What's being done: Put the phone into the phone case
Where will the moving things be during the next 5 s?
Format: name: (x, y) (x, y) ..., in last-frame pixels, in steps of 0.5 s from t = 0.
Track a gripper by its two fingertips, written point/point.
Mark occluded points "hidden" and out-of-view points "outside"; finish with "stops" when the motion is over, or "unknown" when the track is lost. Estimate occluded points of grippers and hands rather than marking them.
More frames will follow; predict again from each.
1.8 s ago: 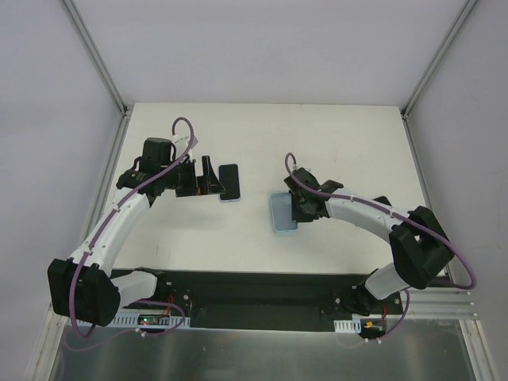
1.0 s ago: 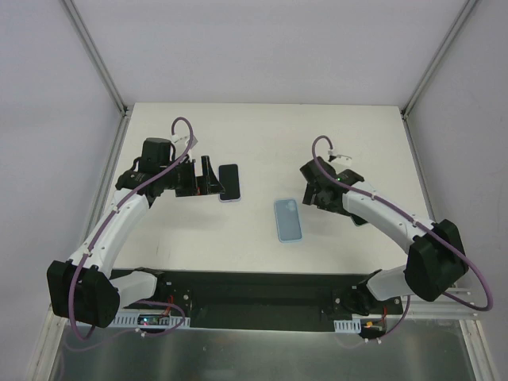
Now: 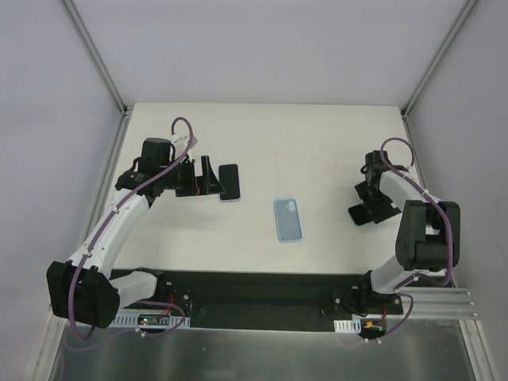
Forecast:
black phone: (370, 210) (370, 210) (370, 208) (350, 203) (327, 203) (310, 210) (292, 217) stops
robot's right gripper: (364, 199)/(377, 221) (365, 203)/(374, 222) (365, 202)/(374, 219) (347, 200)/(364, 211) (315, 200)/(333, 206) (293, 207)/(311, 209) (279, 219)/(298, 218) (280, 224)/(300, 223) (283, 222)/(303, 222) (279, 220)/(303, 219) (284, 220)/(306, 217)

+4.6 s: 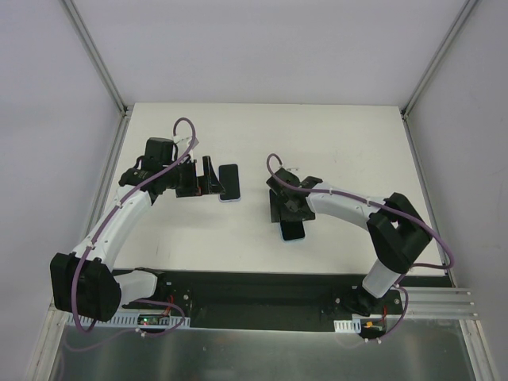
light blue phone case: (291, 221) (291, 221) (290, 221) (281, 224) (262, 233) stops
black phone: (291, 219) (291, 220) (290, 220) (281, 223) (262, 233) stops
robot's left gripper: (203, 192)/(224, 190) (205, 193)/(226, 192) (217, 203)/(235, 198) (221, 212)/(237, 205) (225, 220)/(237, 215) (235, 225)/(244, 222) (242, 228)/(242, 228) (244, 227)/(244, 226) (245, 228)/(246, 228) (245, 228)/(247, 227) (241, 220)/(251, 216)
robot's right gripper: (279, 220)/(303, 218) (285, 219)/(307, 216) (284, 220)/(301, 218) (277, 223)/(291, 220) (261, 238)/(277, 235) (275, 241)/(283, 241) (281, 229)/(283, 228) (278, 231)/(278, 231) (274, 232)/(274, 232) (273, 232)/(274, 232) (274, 235)/(291, 235)

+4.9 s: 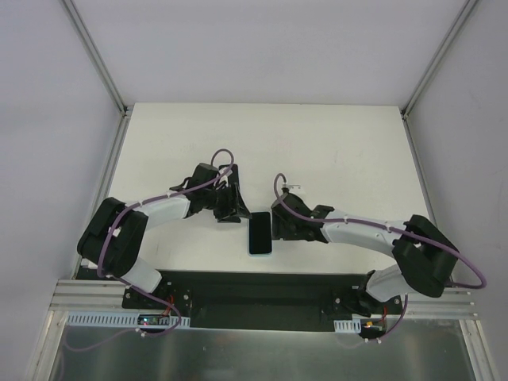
light blue phone case: (260, 233) (260, 233) (260, 233) (260, 234) (259, 235) (260, 236) (262, 237) (264, 235) (266, 229) (265, 220) (261, 212)
black phone: (260, 233) (260, 233) (260, 233) (261, 234) (259, 234) (260, 235) (260, 236) (262, 235) (265, 228) (264, 220) (261, 212)
robot's left gripper: (241, 220)/(251, 216) (243, 223)/(252, 220) (248, 224)/(255, 222) (250, 226)/(252, 225) (250, 227)/(252, 225) (250, 227)/(252, 226) (254, 229)/(255, 228) (255, 230)/(255, 229) (241, 220)/(249, 215) (245, 211)/(251, 208) (256, 213)/(258, 211)
robot's right gripper: (274, 234)/(290, 234) (261, 233)/(281, 233) (255, 232)/(276, 232) (251, 230)/(271, 232) (253, 229)/(270, 233) (253, 225)/(268, 232) (251, 220)/(262, 227) (264, 229)/(266, 229) (269, 226)/(270, 226) (266, 212)/(267, 212) (262, 204)/(263, 205)

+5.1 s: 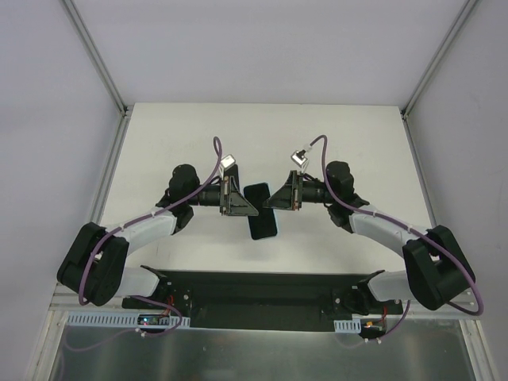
robot's left gripper: (258, 211)/(258, 210) (258, 211)/(258, 211) (259, 211)/(260, 210) (259, 211)/(260, 210) (259, 214)/(259, 213) (257, 219)/(257, 218) (254, 226)/(254, 223) (255, 225)/(255, 224) (254, 226)/(256, 223) (258, 216)/(258, 216) (258, 215)/(259, 214)
robot's right gripper: (262, 204)/(263, 205) (266, 224)/(266, 224) (264, 229)/(264, 230) (264, 229)/(264, 231) (263, 217)/(262, 220) (260, 205)/(260, 206) (265, 194)/(265, 195) (265, 192)/(265, 193) (265, 193)/(265, 194) (260, 205)/(260, 207) (263, 230)/(263, 233)

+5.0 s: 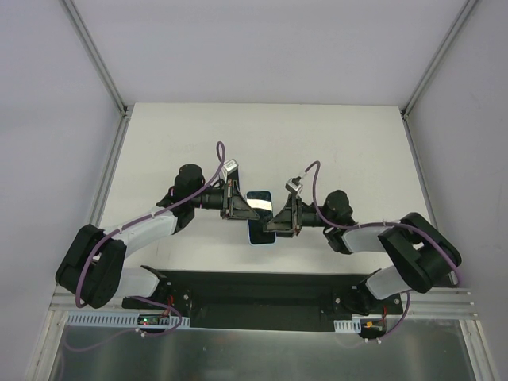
light blue phone case: (260, 217) (260, 216) (260, 215) (258, 186) (259, 187) (258, 184) stops
black phone: (260, 217) (260, 216) (260, 215) (257, 186) (259, 186) (257, 183) stops
robot's left gripper: (258, 215)/(259, 215) (258, 214)/(259, 213) (254, 213)/(258, 211) (217, 191)/(235, 189) (197, 201)/(221, 200) (195, 202)/(219, 201) (194, 202)/(218, 201) (193, 201)/(218, 201) (201, 190)/(223, 194) (203, 194)/(223, 200) (203, 194)/(222, 201)
robot's right gripper: (262, 228)/(262, 231) (266, 236)/(266, 236) (265, 234)/(265, 234) (263, 207)/(264, 207) (264, 200)/(265, 200) (264, 196)/(265, 197) (262, 194)/(264, 195) (272, 190)/(282, 194) (284, 196)/(307, 192) (324, 216)/(350, 216) (333, 218)/(359, 220)

